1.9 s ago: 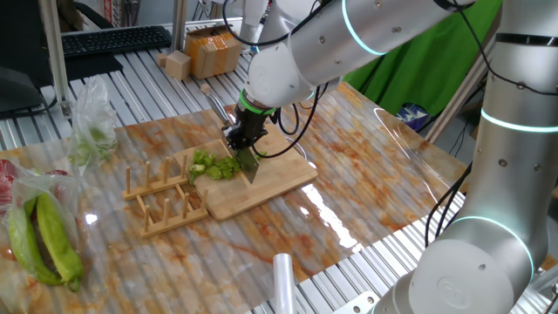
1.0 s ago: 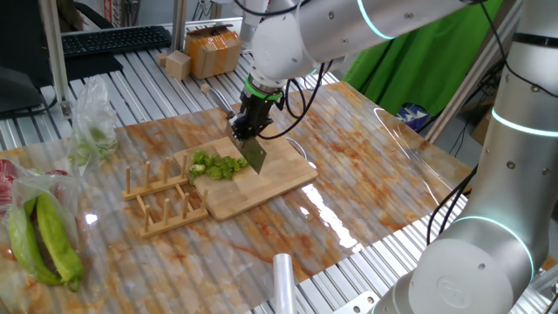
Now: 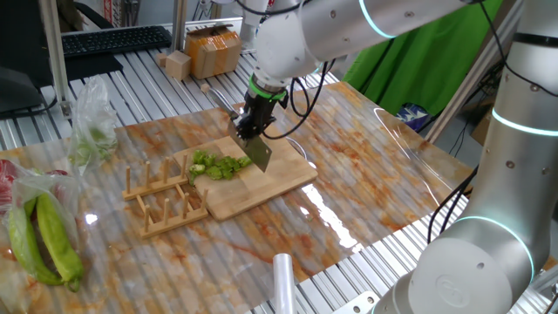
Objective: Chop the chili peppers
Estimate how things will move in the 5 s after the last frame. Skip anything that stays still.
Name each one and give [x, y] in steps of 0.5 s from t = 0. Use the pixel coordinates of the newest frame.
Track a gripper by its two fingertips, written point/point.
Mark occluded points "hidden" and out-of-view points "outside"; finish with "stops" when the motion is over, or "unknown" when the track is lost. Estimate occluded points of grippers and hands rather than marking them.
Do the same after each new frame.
steel cleaver: [246, 140] [243, 145] [242, 147] [240, 148] [237, 149] [237, 149] [237, 148] [237, 148] [237, 147] [240, 140] [241, 138]
gripper: [244, 146]/[244, 145] [239, 153]/[239, 153] [239, 153]/[240, 153] [235, 154]/[236, 154] [234, 155]/[234, 155] [236, 155]/[236, 155] [234, 153]/[234, 153] [234, 154]/[235, 154] [234, 152]/[234, 152] [236, 147]/[236, 147] [237, 143]/[237, 143]

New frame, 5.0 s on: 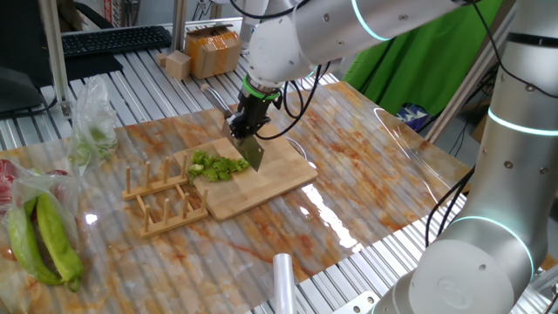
gripper: [237, 143]/[237, 143] [241, 143]/[241, 143] [242, 146]/[243, 146] [241, 151]/[242, 151] [242, 151]/[242, 151] [240, 148]/[240, 148] [241, 147]/[241, 147] [242, 146]/[243, 146] [245, 149]/[245, 149] [241, 155]/[241, 155] [240, 155]/[240, 155]

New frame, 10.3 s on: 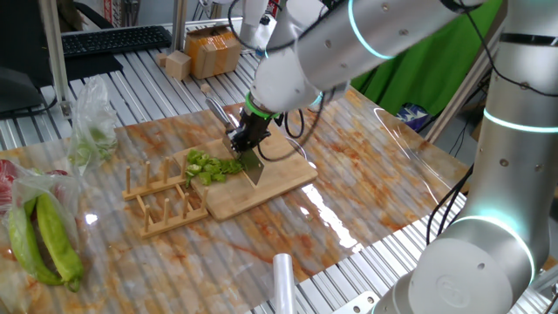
gripper: [237, 155]/[237, 155] [239, 153]/[239, 153] [241, 150]/[242, 150] [244, 148]/[244, 148] [246, 148]/[247, 148] [248, 148]/[248, 148] [244, 155]/[245, 154] stops

